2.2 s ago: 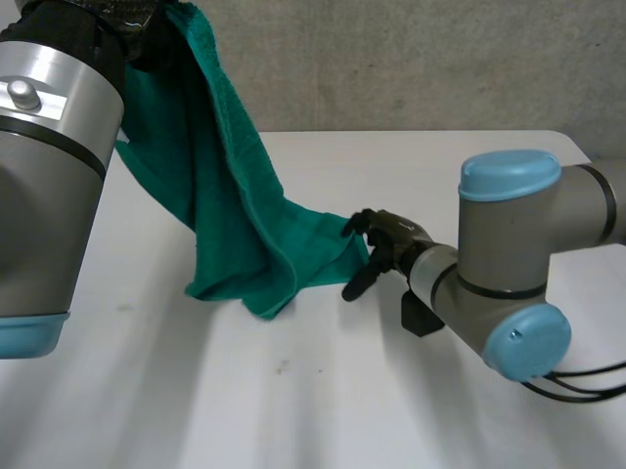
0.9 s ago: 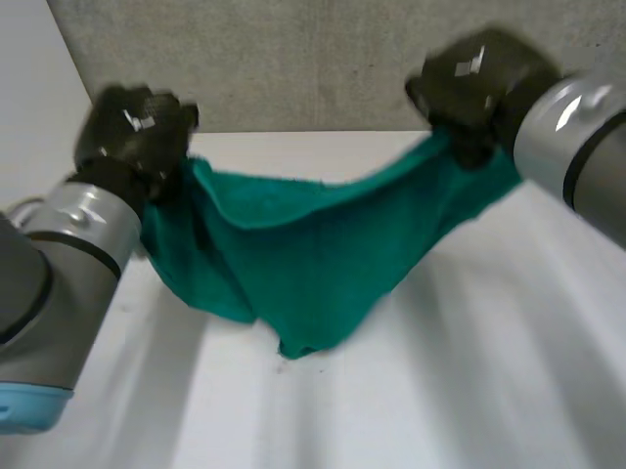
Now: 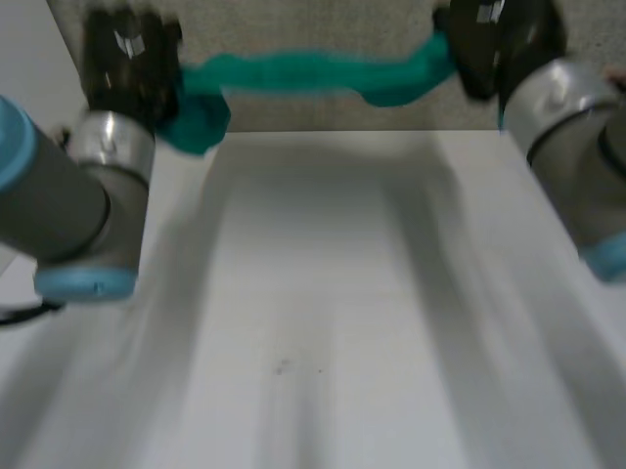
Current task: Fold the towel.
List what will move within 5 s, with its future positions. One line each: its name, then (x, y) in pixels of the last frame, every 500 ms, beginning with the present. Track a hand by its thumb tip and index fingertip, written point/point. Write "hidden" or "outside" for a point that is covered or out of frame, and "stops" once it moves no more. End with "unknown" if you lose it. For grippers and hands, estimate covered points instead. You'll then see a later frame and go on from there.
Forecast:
green towel: (311, 86) (325, 245) (325, 244) (336, 246) (340, 250) (352, 247) (355, 205) (346, 135) (345, 157) (350, 242) (354, 269)
left robot hand: (168, 110)/(179, 70) (189, 264)/(204, 225) (174, 266)/(188, 225) (163, 301)/(173, 242) (166, 318)/(174, 285) (117, 256)/(127, 234) (120, 149)/(131, 125) (142, 122)/(150, 94) (148, 165)/(157, 136) (163, 222)/(175, 194) (187, 229)/(201, 181)
right robot hand: (473, 92)/(446, 47) (450, 307)/(436, 271) (482, 310)/(480, 267) (527, 272)/(517, 248) (546, 270)/(533, 246) (590, 262)/(561, 233) (585, 174)/(558, 144) (549, 140)/(529, 108) (534, 190)/(513, 159) (524, 251)/(504, 226) (509, 249)/(491, 218)

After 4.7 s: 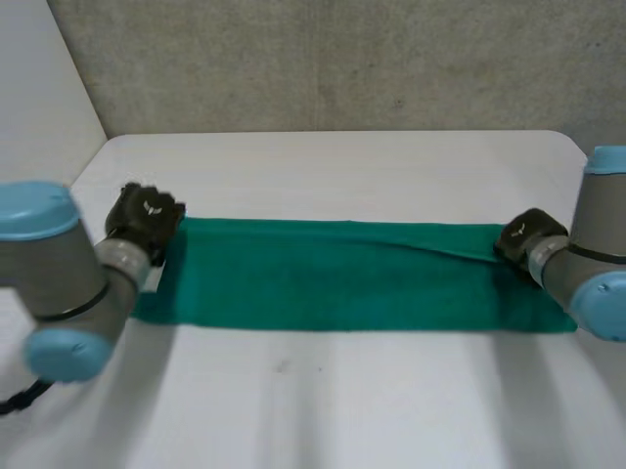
green towel: (352, 276) (356, 265) (356, 265) (356, 264) (354, 266) (350, 270) (346, 274) (330, 277) (307, 279) (303, 279) (299, 281)
left robot hand: (168, 244)/(182, 217) (200, 219)/(213, 156) (185, 220)/(200, 133) (191, 240)/(203, 155) (211, 252)/(224, 167) (240, 257)/(257, 173) (268, 263)/(290, 179) (262, 257)/(283, 171) (234, 245)/(248, 153) (264, 252)/(277, 169) (265, 287)/(278, 209)
right robot hand: (520, 275)/(500, 253) (501, 233)/(485, 195) (540, 280)/(515, 208) (549, 289)/(532, 251) (528, 300)/(512, 267) (486, 312)/(467, 265) (445, 324)/(422, 262) (391, 309)/(362, 242) (328, 277)/(291, 211) (330, 279)/(309, 212) (336, 299)/(321, 233)

